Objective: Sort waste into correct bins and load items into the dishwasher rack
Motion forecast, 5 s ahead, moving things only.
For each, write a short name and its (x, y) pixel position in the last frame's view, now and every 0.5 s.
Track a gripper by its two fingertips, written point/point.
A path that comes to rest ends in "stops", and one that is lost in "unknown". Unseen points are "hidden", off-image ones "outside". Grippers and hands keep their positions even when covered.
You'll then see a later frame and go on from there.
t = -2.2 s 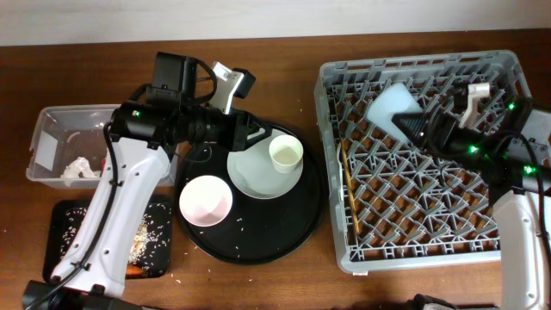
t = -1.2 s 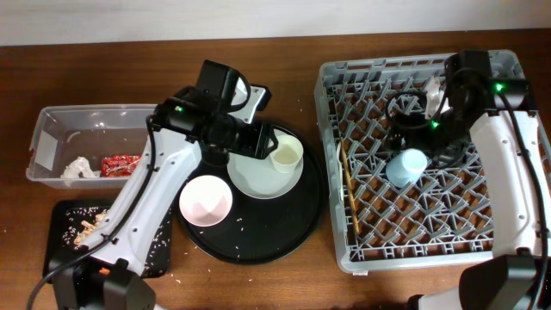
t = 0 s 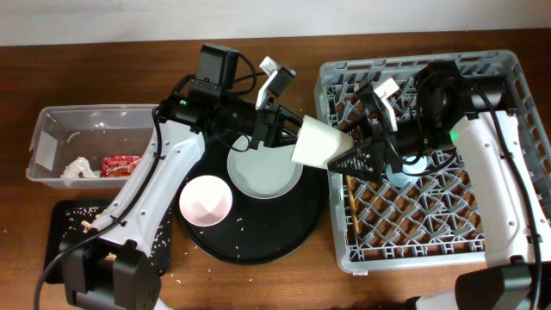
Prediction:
cream cup: (321, 144) (340, 138) (389, 136) (378, 148) (367, 160) (358, 170) stops
pink bowl: (206, 201) (206, 201) (206, 201) (206, 201) (206, 201) (208, 201) (218, 203) (238, 192) (266, 189) (285, 164) (379, 83)
robot's left gripper: (318, 135)/(318, 135) (295, 138)/(302, 142) (259, 144)/(273, 148) (256, 149)/(274, 154) (224, 147)/(265, 147) (176, 176)/(218, 174) (198, 210)/(199, 209) (209, 195)/(209, 195) (248, 191)/(248, 191) (230, 186)/(260, 185) (212, 169)/(250, 164)
robot's right gripper: (331, 165)/(330, 143) (348, 153)/(350, 142) (387, 144)/(408, 144) (361, 167)/(384, 165) (361, 154)/(405, 152) (346, 173)/(386, 175) (344, 175)/(384, 176) (291, 180)/(332, 162) (287, 184)/(307, 176) (305, 168)/(306, 168) (425, 62)/(425, 62)

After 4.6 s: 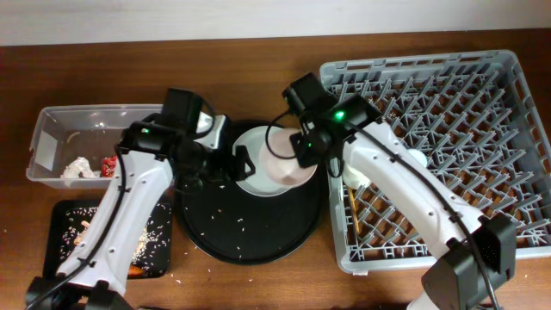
cream cup: (358, 170) (358, 170) (361, 180) (363, 187) (362, 185) (361, 184) (360, 174) (358, 161) stops
pink bowl: (288, 158) (401, 64) hidden hidden hidden hidden (384, 105) (385, 96) stops
grey dishwasher rack: (435, 160) (435, 160) (435, 163) (435, 165) (435, 165) (435, 164) (434, 158) (434, 149) stops
wooden chopsticks: (350, 187) (350, 187) (353, 197) (357, 204) (356, 202) (355, 201) (353, 191) (351, 178) stops
robot's left gripper: (221, 177)/(255, 173) (212, 169)/(250, 163) (212, 169)/(250, 163) (212, 169)/(250, 163) (212, 169)/(250, 163) (212, 169)/(250, 163) (212, 169)/(250, 163) (212, 169)/(250, 163) (212, 169)/(250, 163) (163, 165)/(200, 151) (146, 168)/(182, 149)
robot's right gripper: (313, 151)/(314, 151) (444, 60)/(444, 60) (413, 87)/(416, 85) (372, 132)/(396, 116) (320, 165)/(339, 160) (325, 159)/(333, 157) (326, 140)/(327, 139) (330, 128)/(332, 127) (318, 110)/(350, 113) (278, 164)/(307, 157) (288, 165)/(306, 163)

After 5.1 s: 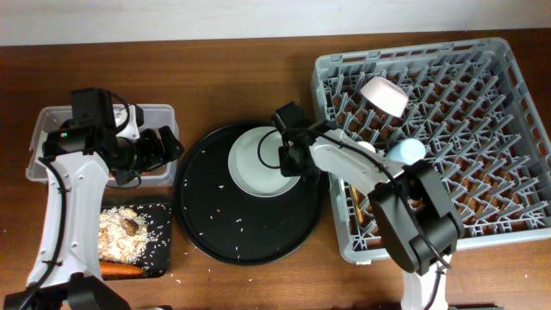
pale grey plate: (267, 161) (267, 149) (350, 117) (449, 111) (443, 120) stops
robot's left gripper: (146, 168)/(182, 149) (146, 168)/(182, 149) (146, 168)/(182, 149) (146, 168)/(182, 149) (146, 168)/(182, 149) (146, 168)/(182, 149) (146, 168)/(182, 149) (146, 167)/(182, 149) (146, 167)/(182, 149) (146, 218)/(194, 221) (161, 193)/(206, 201)
robot's right gripper: (290, 166)/(305, 165) (292, 164)/(292, 164) (472, 74)/(472, 74) (486, 103)/(488, 103) (401, 93)/(450, 89) (398, 87)/(450, 83) (517, 254)/outside (380, 187)/(422, 183) (378, 190)/(419, 186) stops

